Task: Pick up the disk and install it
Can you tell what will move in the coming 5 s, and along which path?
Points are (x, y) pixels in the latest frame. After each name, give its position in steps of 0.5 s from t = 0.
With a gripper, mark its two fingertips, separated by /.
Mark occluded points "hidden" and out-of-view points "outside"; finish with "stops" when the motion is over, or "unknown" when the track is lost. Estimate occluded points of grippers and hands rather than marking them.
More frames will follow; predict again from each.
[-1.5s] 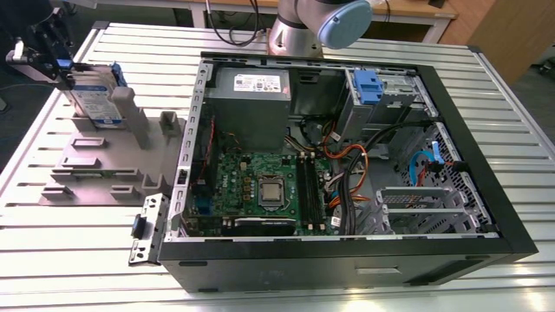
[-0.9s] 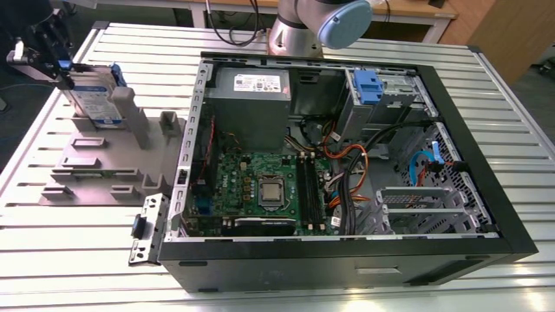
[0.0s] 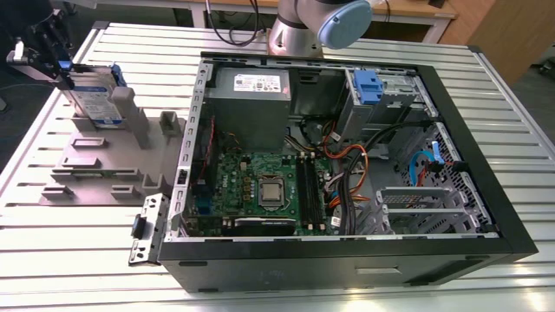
hard disk in blue caddy: (99, 98) (99, 97) (98, 96) (98, 95) (97, 94) (96, 93) (96, 92) (95, 91) (94, 89) stops
gripper: (75, 79)/(70, 90) (75, 79)/(69, 89) (74, 77)/(69, 88) (73, 76)/(68, 87) (73, 75)/(67, 86) (72, 75)/(67, 85) (72, 73)/(66, 84) (71, 72)/(65, 83) (69, 70)/(64, 81) (68, 68)/(63, 79) (67, 65)/(61, 76)

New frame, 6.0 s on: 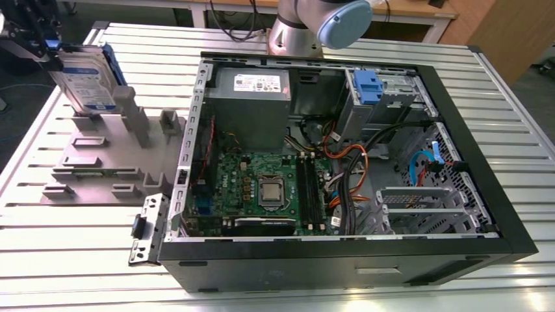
hard disk in blue caddy: (90, 81) (89, 79) (88, 77) (87, 75) (86, 73) (86, 73) stops
gripper: (64, 61)/(58, 72) (63, 58)/(57, 69) (61, 56)/(55, 67) (60, 54)/(54, 65) (59, 52)/(53, 63) (58, 51)/(52, 62) (58, 51)/(51, 62) stops

